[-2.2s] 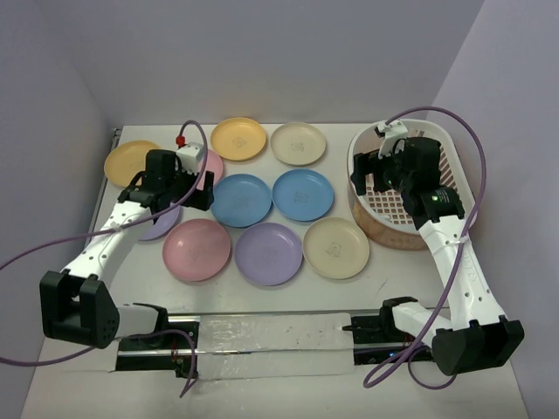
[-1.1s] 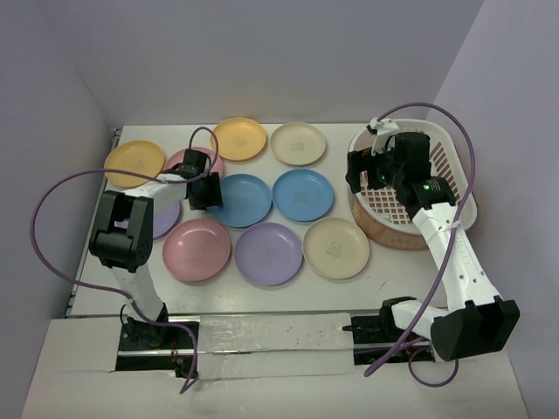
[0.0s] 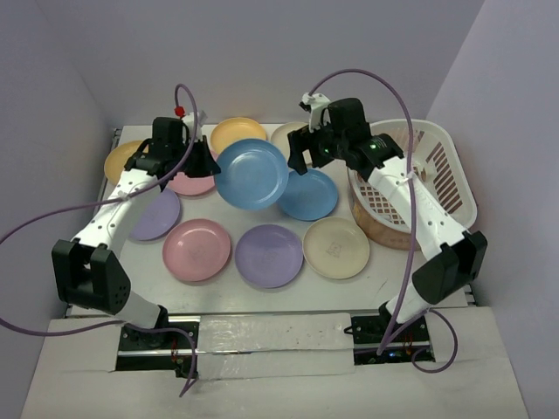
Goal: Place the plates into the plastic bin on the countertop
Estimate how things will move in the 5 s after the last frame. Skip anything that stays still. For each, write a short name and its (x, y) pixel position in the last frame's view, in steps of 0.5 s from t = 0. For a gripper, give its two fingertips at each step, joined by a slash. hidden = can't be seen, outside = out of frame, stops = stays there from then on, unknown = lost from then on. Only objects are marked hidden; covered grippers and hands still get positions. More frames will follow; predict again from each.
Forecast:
blue plate: (252, 174) (270, 171) (288, 168) (363, 157) (409, 176) (401, 194) stops
blue plate: (307, 195) (307, 195) (307, 195) (307, 195) (307, 195) (307, 195) (307, 195) (307, 195) (308, 196) (304, 195) (278, 159)
robot's left gripper: (219, 169)/(219, 169) (231, 174)/(231, 174) (219, 171)/(244, 173) (217, 168)/(243, 170) (216, 168)/(242, 170) (216, 170)/(242, 172) (209, 168)/(235, 169) (184, 162)/(209, 160) (181, 166)/(206, 162) stops
robot's right gripper: (289, 162)/(313, 150) (286, 165)/(297, 161) (306, 163)/(306, 163) (446, 154)/(446, 154) (440, 181)/(440, 181) (427, 177)/(450, 182) (320, 140)/(334, 131) (286, 193)/(294, 184) (273, 213)/(282, 204) (284, 208)/(284, 208) (250, 169)/(250, 169)

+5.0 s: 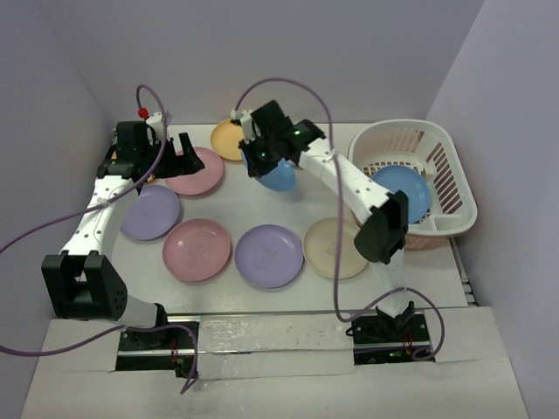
blue plate: (270, 163) (386, 101) (408, 182) (399, 192) stops
purple plate: (269, 256) (269, 256) (269, 256) (269, 256) (269, 256) (269, 256) (270, 248) (251, 207) (231, 176) (223, 169) (213, 158)
cream plate: (336, 248) (336, 248) (336, 248) (336, 248) (336, 248) (336, 248) (336, 248) (336, 248) (335, 247) (334, 245) (317, 206)
robot's left gripper: (179, 169)/(203, 165) (178, 167)/(203, 163) (175, 169)/(200, 164) (181, 178)/(205, 174) (243, 215)/(258, 226) (253, 232)/(257, 236) (253, 233)/(253, 233) (236, 189)/(236, 189) (202, 168)/(202, 168) (193, 165)/(193, 165) (190, 164)/(190, 164)
robot's right gripper: (252, 174)/(252, 174) (364, 109)/(364, 109) (385, 165)/(385, 165) (369, 175)/(385, 174) (354, 157)/(382, 151) (348, 170)/(373, 158) (333, 185)/(357, 172) (317, 221)/(334, 204) (301, 267)/(312, 251) (305, 264)/(308, 260) (282, 243)/(282, 242)

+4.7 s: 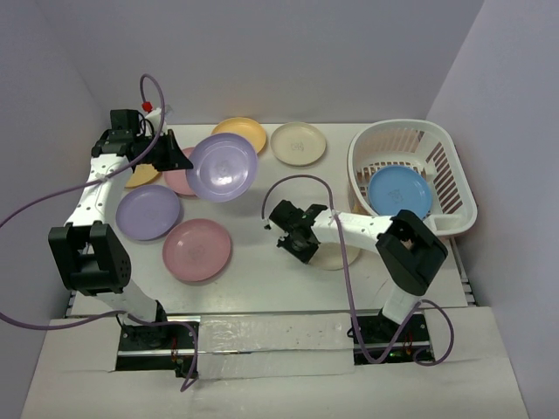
purple plate: (222, 168) (209, 153) (207, 144) (216, 146) (236, 156) (258, 173) (274, 191) (275, 193) (372, 170) (404, 178) (401, 192)
cream plate: (331, 243) (309, 188) (377, 157) (409, 171) (403, 189) (400, 194) (400, 194) (400, 194) (400, 194) (400, 194) hidden
robot's left gripper: (192, 165)/(192, 165) (187, 162)/(187, 162) (170, 144)/(170, 144) (191, 149)/(191, 149) (195, 150)/(195, 150) (234, 163)/(234, 163) (245, 175)/(245, 175) (239, 172)/(255, 179) (154, 156)/(180, 150) (101, 180)/(125, 165) (99, 191)/(120, 177)
robot's right gripper: (304, 261)/(306, 259) (276, 226)/(277, 226) (347, 164)/(347, 164) (384, 172)/(384, 172) (358, 173)/(387, 173) (317, 145)/(343, 139) (294, 171)/(313, 164) (304, 173)/(304, 173) (424, 155)/(424, 155) (433, 175)/(433, 175) (412, 167)/(441, 166)

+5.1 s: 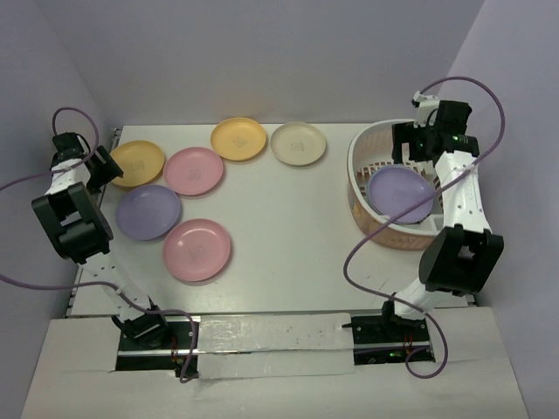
yellow plate: (134, 163) (135, 163) (139, 160) (142, 114) (240, 154) (260, 163) (316, 152) (406, 161) (401, 175) (403, 193) (403, 193)
purple plate: (148, 212) (148, 212) (148, 212) (148, 212) (148, 212) (148, 212) (148, 212) (148, 212) (148, 212) (153, 201) (144, 173)
pink plate: (193, 171) (193, 171) (201, 176) (202, 176) (202, 176) (202, 176) (202, 176) (202, 176) (202, 176) (211, 176) (216, 177)
yellow plate: (238, 139) (238, 139) (238, 139) (238, 139) hidden hidden (238, 139) (238, 139) (238, 139) (247, 138) (253, 140)
cream plate: (298, 144) (298, 144) (298, 144) (298, 144) (298, 144) (298, 144) (298, 144) (298, 144) (298, 144) (304, 144) (309, 144)
robot's left gripper: (102, 190)/(122, 175) (115, 184)/(125, 177) (111, 170)/(111, 170) (103, 116)/(103, 116) (219, 149)/(219, 149) (227, 154)/(228, 155) (109, 154)/(137, 149) (108, 189)/(131, 186) (118, 197)/(134, 196) (130, 196)/(130, 196) (117, 163)/(117, 163)
robot's right gripper: (394, 156)/(424, 151) (352, 152)/(380, 141) (341, 152)/(368, 142) (320, 143)/(344, 136) (272, 153)/(294, 143) (285, 156)/(285, 156) (368, 141)/(368, 141) (436, 164)/(436, 164) (432, 175)/(432, 175) (416, 165)/(439, 167) (337, 136)/(364, 127)

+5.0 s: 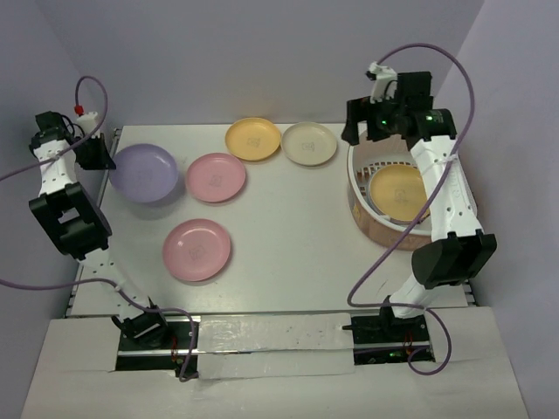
purple plate: (144, 173) (212, 178) (256, 176) (276, 166) (359, 160) (402, 172) (402, 180) (403, 189) stops
pink plate: (216, 177) (216, 177) (216, 177) (216, 177) (216, 177) (215, 177) (214, 178) (213, 179) (212, 163) (241, 166) (257, 173)
robot's left gripper: (117, 166)/(117, 166) (202, 154)/(202, 154) (227, 160)/(227, 160) (212, 150)/(233, 161) (165, 156)/(189, 153) (169, 172)/(192, 166) (178, 179)/(193, 175) (187, 182)/(189, 182) (171, 166)/(171, 166) (218, 154)/(218, 154) (229, 157)/(229, 157)
robot's right gripper: (343, 136)/(370, 128) (271, 144)/(291, 131) (267, 154)/(275, 149) (275, 159)/(275, 159) (414, 139)/(414, 139) (426, 169)/(436, 170) (414, 163)/(440, 165) (378, 131)/(408, 127) (310, 142)/(336, 133) (280, 148)/(301, 138) (285, 151)/(289, 149)

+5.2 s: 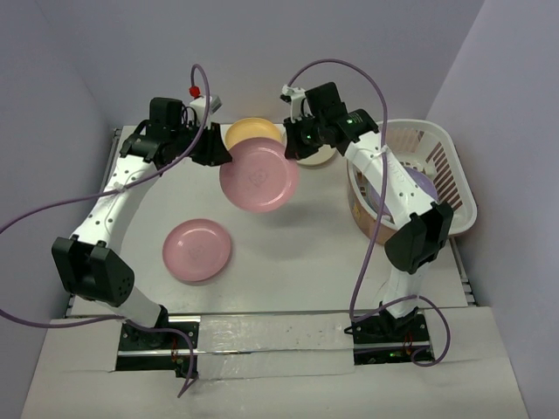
pink plate: (259, 175) (373, 152) (411, 169) (405, 186) (404, 191) stops
pink plate: (197, 250) (197, 250) (197, 250) (197, 250) (199, 248) (221, 236) (255, 205) (297, 187) (367, 161) (413, 173) (405, 186)
robot's left gripper: (225, 156)/(233, 158) (192, 157)/(214, 166) (191, 180)/(210, 188) (191, 198)/(206, 208) (196, 218)/(203, 224) (201, 213)/(201, 213) (234, 180)/(234, 180) (238, 176)/(240, 178) (220, 152)/(242, 161) (212, 151)/(235, 157) (203, 150)/(227, 155)
robot's right gripper: (287, 155)/(287, 155) (406, 147)/(406, 147) (447, 170)/(447, 170) (420, 169)/(449, 168) (384, 145)/(413, 137) (323, 160)/(347, 150) (274, 177)/(296, 162) (285, 174)/(285, 174) (389, 139)/(389, 139) (446, 170)/(446, 170) (386, 141)/(416, 133)

